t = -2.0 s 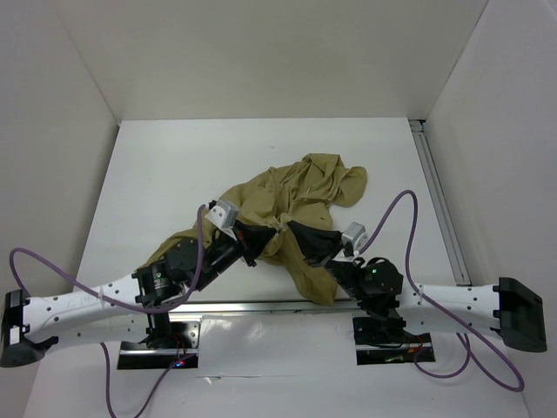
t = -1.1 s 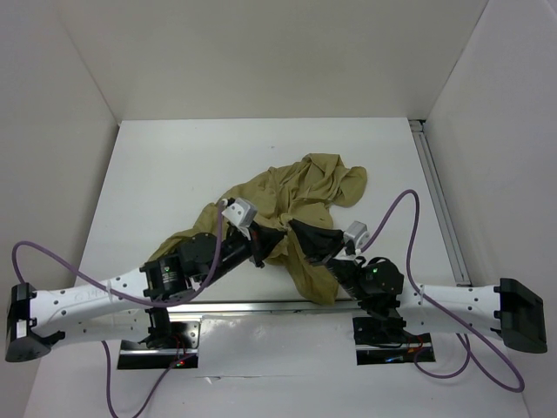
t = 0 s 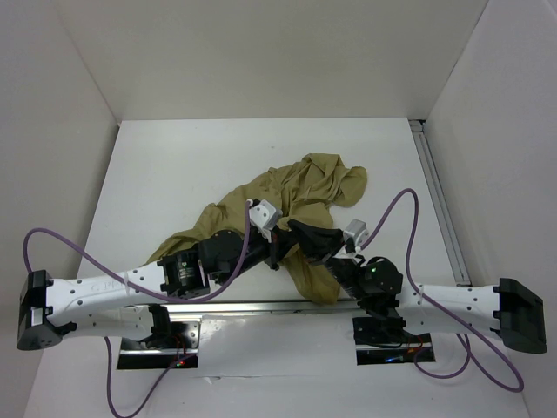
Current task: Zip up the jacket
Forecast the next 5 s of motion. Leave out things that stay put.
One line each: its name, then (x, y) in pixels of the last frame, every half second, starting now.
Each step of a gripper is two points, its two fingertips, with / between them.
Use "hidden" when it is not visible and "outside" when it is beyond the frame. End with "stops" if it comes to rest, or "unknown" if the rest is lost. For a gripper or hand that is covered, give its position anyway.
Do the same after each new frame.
robot's left gripper: (300, 237)/(300, 237) (291, 232)/(294, 234) (285, 231)/(289, 233) (253, 232)/(268, 239) (253, 233)/(265, 238) (263, 238)/(273, 243) (263, 231)/(273, 236) (269, 228)/(279, 232) (270, 227)/(270, 227) (267, 224)/(267, 224) (263, 224)/(263, 224)
robot's right gripper: (289, 220)/(289, 220) (292, 220)/(292, 220) (292, 220)/(292, 220) (287, 214)/(287, 214) (276, 206)/(276, 206) (273, 202)/(273, 202) (273, 201)/(273, 201) (272, 202)/(272, 202) (271, 202)/(271, 202) (272, 203)/(272, 203) (266, 207)/(272, 204)

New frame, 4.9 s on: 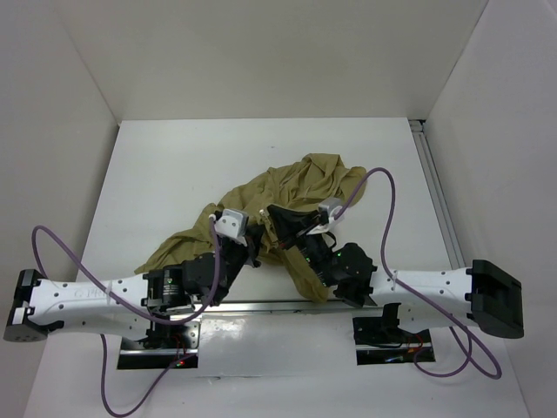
robot's left gripper: (264, 224)/(264, 224) (262, 224)/(262, 224) (262, 225)/(262, 225) (262, 226)/(262, 226) (261, 226)/(261, 226) (261, 226)/(261, 226) (261, 226)/(261, 226) (262, 226)/(262, 226) (260, 225)/(260, 225) (257, 224)/(257, 224) (247, 222)/(247, 222)
robot's right gripper: (269, 205)/(269, 205) (268, 210)/(282, 201) (277, 228)/(285, 222) (262, 246)/(267, 240) (263, 247)/(267, 242) (264, 249)/(268, 245) (258, 251)/(263, 248) (260, 248)/(260, 248) (266, 224)/(266, 224) (269, 220)/(269, 220) (270, 200)/(270, 200)

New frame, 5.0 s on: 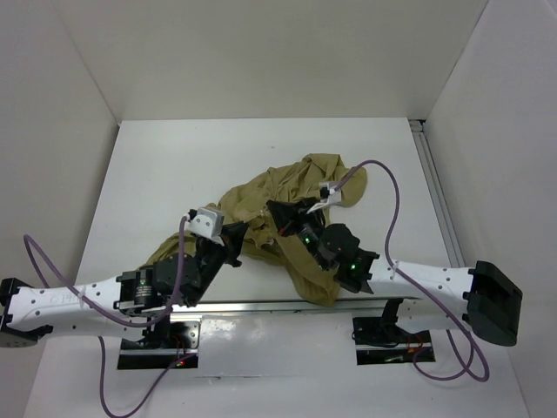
olive green jacket: (266, 225) (266, 225) (266, 224) (266, 223) (267, 221) (270, 210) (279, 199) (289, 195) (326, 201) stops
robot's left gripper: (247, 222)/(247, 222) (245, 226)/(245, 226) (244, 225)/(244, 225) (244, 226)/(244, 226) (221, 214)/(221, 214) (198, 202)/(198, 202) (176, 205)/(176, 205) (178, 209)/(178, 209) (151, 207)/(181, 202) (187, 203)/(223, 208) (220, 196)/(256, 206)
robot's right gripper: (270, 200)/(270, 200) (271, 188)/(271, 188) (265, 182)/(265, 182) (280, 173)/(280, 173) (305, 155)/(305, 155) (348, 120)/(348, 120) (382, 102)/(382, 102) (398, 96)/(398, 96) (404, 104)/(416, 110) (361, 112)/(390, 116) (324, 142)/(354, 137)

